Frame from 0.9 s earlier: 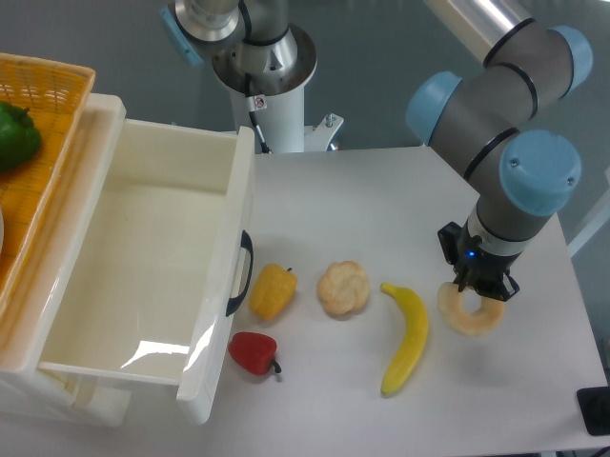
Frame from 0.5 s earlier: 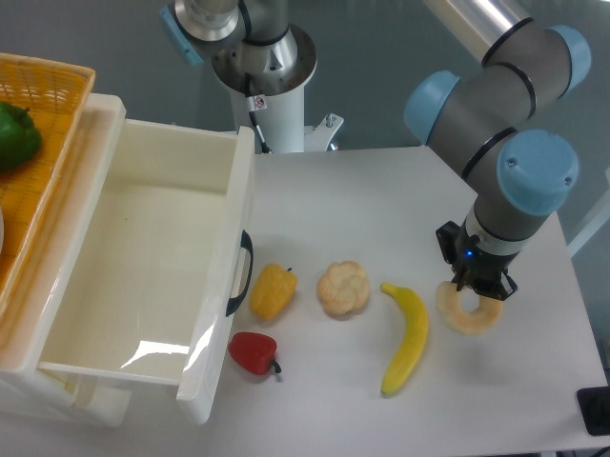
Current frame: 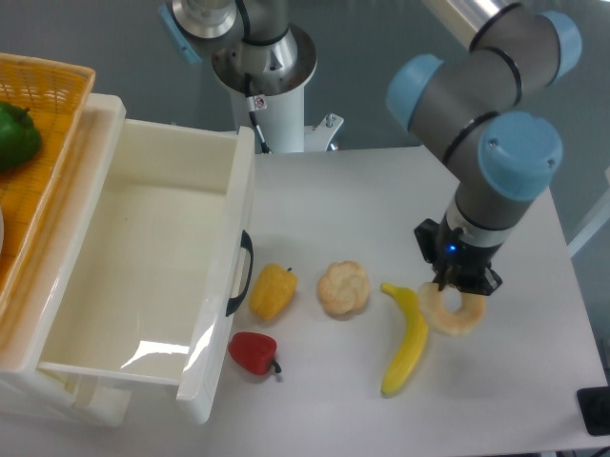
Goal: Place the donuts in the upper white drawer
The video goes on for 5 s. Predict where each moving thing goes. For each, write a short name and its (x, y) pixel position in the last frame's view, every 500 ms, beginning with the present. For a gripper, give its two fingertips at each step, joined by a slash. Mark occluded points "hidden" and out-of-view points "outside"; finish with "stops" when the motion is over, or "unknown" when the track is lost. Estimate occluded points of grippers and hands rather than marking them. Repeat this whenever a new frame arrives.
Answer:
glazed ring donut: (452, 307) (381, 289) (296, 270) (211, 258) (142, 247) (117, 226) (179, 304) (169, 309) stops
gripper: (444, 283)/(444, 283) (376, 266)/(376, 266) (283, 240)/(283, 240) (189, 230)/(189, 230) (139, 232)/(124, 218) (148, 240)/(100, 194) (163, 241)/(113, 197) (216, 245)/(160, 206) (315, 252)/(249, 220) (401, 273)/(336, 244) (448, 275)/(395, 244)

